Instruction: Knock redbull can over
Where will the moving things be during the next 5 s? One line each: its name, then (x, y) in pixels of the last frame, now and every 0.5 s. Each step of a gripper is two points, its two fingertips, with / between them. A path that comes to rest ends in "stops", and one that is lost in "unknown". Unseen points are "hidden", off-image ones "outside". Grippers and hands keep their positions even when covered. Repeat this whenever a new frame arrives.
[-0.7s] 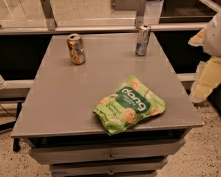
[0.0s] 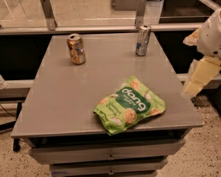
silver and blue Red Bull can: (143, 40) (143, 40) (143, 40) (143, 40) (143, 40) (142, 41) (141, 41) (140, 41) (139, 41) (136, 36) (134, 43)
robot gripper: (184, 96)/(184, 42) (168, 83)/(170, 44) (153, 69)/(156, 45) (141, 57)/(146, 45) (138, 51)/(142, 41) (134, 46)/(139, 37) (132, 44)/(137, 36) (131, 43)/(136, 35) (133, 41)/(136, 35) (129, 38)/(132, 31) (128, 49)/(129, 39)

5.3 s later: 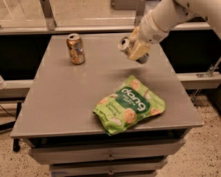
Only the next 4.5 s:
silver and blue Red Bull can: (134, 51) (130, 62) (124, 69) (119, 72) (115, 75) (114, 77) stops
green rice chip bag: (129, 105) (129, 105) (129, 105) (129, 105) (129, 105) (131, 110) stops
robot gripper: (129, 58)/(128, 47) (127, 72)/(124, 60) (122, 78)/(119, 66) (118, 82)/(114, 69) (116, 84)/(109, 70) (122, 94)/(102, 55) (127, 91)/(109, 50) (136, 80)/(125, 41) (148, 62)/(147, 25) (158, 59)/(161, 22)

